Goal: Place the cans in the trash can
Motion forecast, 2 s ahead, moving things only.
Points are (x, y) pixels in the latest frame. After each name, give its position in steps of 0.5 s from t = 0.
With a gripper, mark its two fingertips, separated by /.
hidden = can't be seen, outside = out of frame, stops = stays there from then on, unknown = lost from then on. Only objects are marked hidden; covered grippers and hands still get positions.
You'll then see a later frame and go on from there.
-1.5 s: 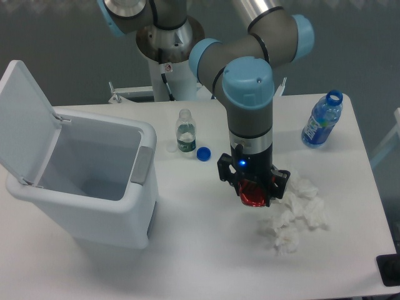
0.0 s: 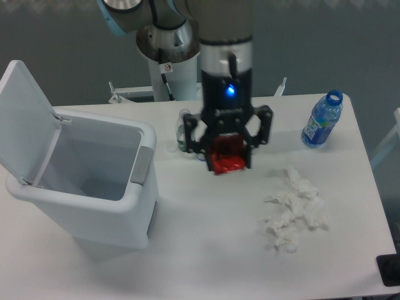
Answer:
red soda can: (227, 154) (174, 144) (129, 146) (103, 176) (113, 189)
gripper: (248, 162)/(213, 167) (188, 151)/(149, 150) (147, 158)/(106, 154) (121, 167)/(74, 159) (126, 167)/(76, 158)

